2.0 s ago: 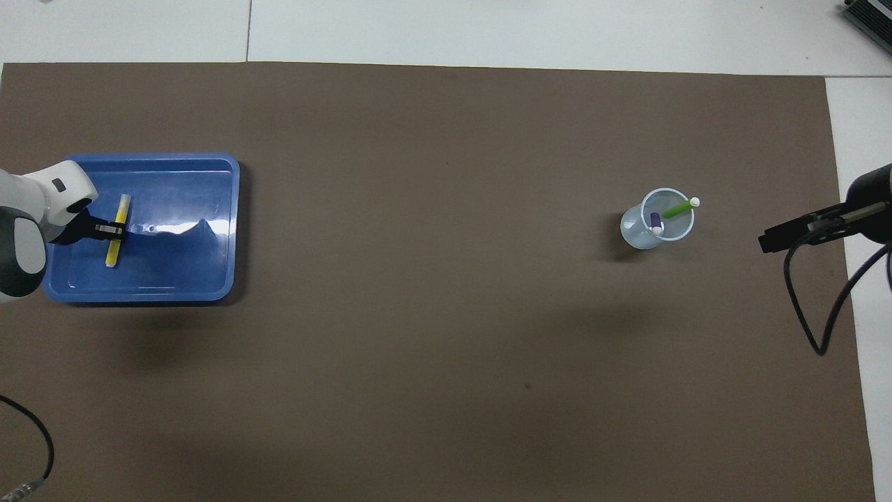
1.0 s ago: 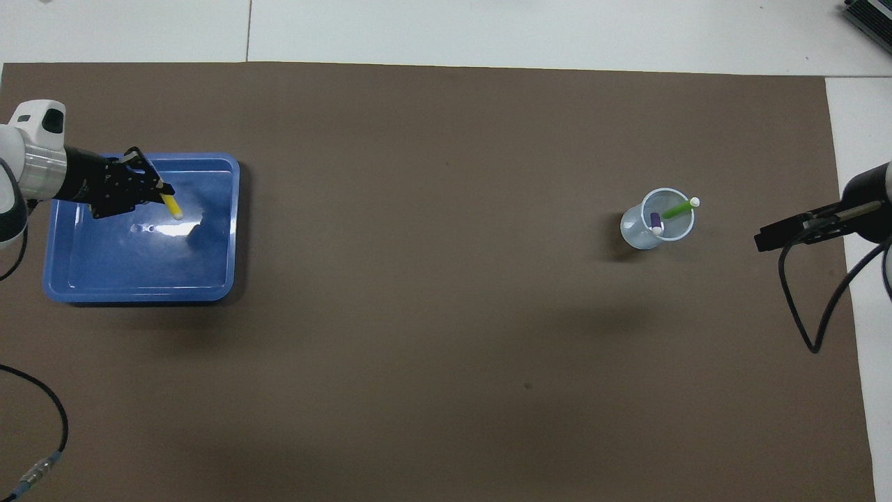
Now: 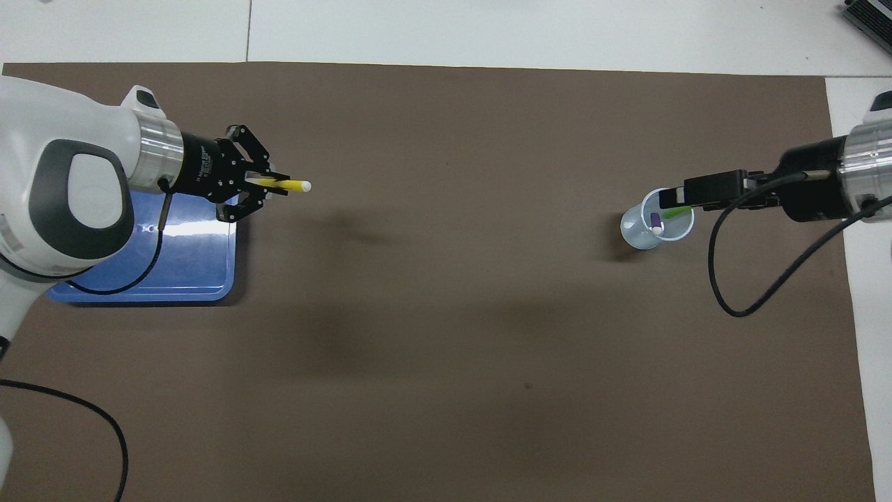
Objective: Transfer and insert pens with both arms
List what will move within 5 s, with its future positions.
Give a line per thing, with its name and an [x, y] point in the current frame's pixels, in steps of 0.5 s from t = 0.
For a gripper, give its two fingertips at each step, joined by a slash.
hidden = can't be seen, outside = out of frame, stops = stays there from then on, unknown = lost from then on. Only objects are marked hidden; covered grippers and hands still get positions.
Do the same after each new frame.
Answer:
yellow pen: [279, 183] [429, 189] [507, 202] [552, 220] [556, 218] [550, 209] [549, 204] [558, 205] stops
robot's left gripper: [313, 178]/[312, 189] [424, 184]/[425, 194] [503, 196]/[505, 207] [544, 212]/[546, 224] [551, 210]/[554, 222] [545, 199]/[548, 211] [545, 195]/[549, 206] [550, 196]/[553, 208] stops
robot's right gripper: [677, 196]/[638, 192] [581, 199]/[537, 194] [576, 201]/[532, 196] [573, 199]/[534, 194] [571, 199]/[539, 195] [601, 201]/[572, 199] [594, 201]/[568, 200] [593, 199]/[568, 198] [586, 195]/[563, 195] stops

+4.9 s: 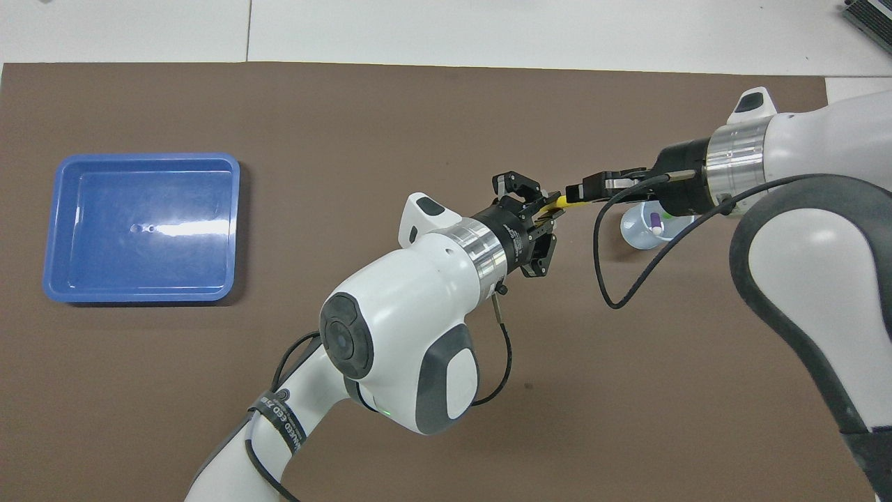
yellow pen: [563, 202] [562, 201] [560, 202] [624, 209] [666, 212] [669, 207] stops
robot's left gripper: [555, 194]/[559, 205] [555, 193]/[559, 205] [550, 176]/[559, 203] [509, 179]/[517, 208] [396, 167]/[400, 196] [326, 169]/[326, 195] [254, 189]/[246, 213] [199, 222]/[181, 240] [177, 237]/[150, 252] [178, 229]/[123, 259] [167, 223]/[108, 255]
robot's right gripper: [580, 195]/[570, 195] [579, 194]/[570, 194] [583, 196]/[573, 196] [632, 201]/[622, 202] [700, 203]/[689, 205] [706, 194]/[696, 196] [693, 189]/[683, 191] [704, 186]/[674, 192] [757, 173]/[700, 183] [807, 205]/[744, 213] [825, 224]/[759, 235]

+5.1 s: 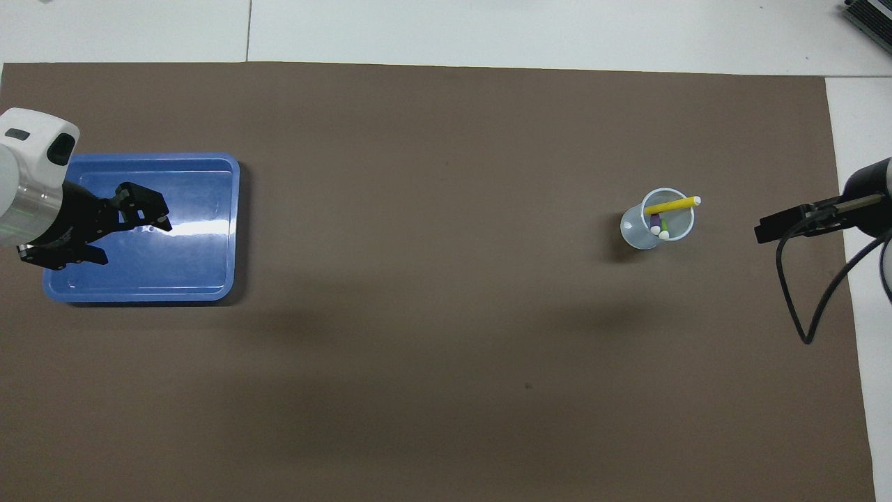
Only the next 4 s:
robot's left gripper: [165, 223]/[105, 255] [163, 232]/[98, 258] [140, 231]/[74, 257] [143, 232]/[75, 251] stops

